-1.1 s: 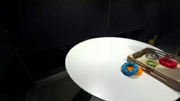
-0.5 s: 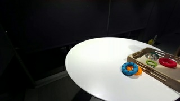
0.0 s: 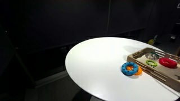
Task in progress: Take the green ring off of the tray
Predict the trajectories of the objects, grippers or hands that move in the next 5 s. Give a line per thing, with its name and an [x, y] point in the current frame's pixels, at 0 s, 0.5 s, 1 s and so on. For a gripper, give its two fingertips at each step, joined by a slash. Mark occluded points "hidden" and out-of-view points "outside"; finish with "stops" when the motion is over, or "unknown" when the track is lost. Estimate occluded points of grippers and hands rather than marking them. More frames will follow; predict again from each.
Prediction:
light green ring: [152, 63] [152, 63] [152, 63] [152, 63] [152, 63] [152, 63] [152, 63] [151, 63] [151, 62] [152, 61] [151, 57]
gripper: outside/[172, 43] [171, 46]/[162, 48] [165, 51]/[153, 53] [163, 53]/[150, 54] [163, 55]/[150, 56] [159, 58]/[146, 58] [156, 60]/[142, 60] [153, 62]/[143, 61] [149, 62]/[146, 62] [148, 61]/[146, 61] [149, 57]/[146, 57]

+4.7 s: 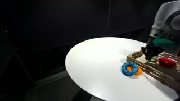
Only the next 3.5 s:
light green ring: [152, 60] [150, 54] [145, 54] [142, 55] [139, 59] [137, 63] [136, 65] [136, 65]
gripper: [149, 60]/[146, 60] [147, 55]/[145, 55] [144, 53]/[142, 54] [140, 56]/[138, 58] [141, 56]/[136, 60] [147, 53]/[140, 59] [158, 47]/[150, 51] [170, 37]/[161, 40]

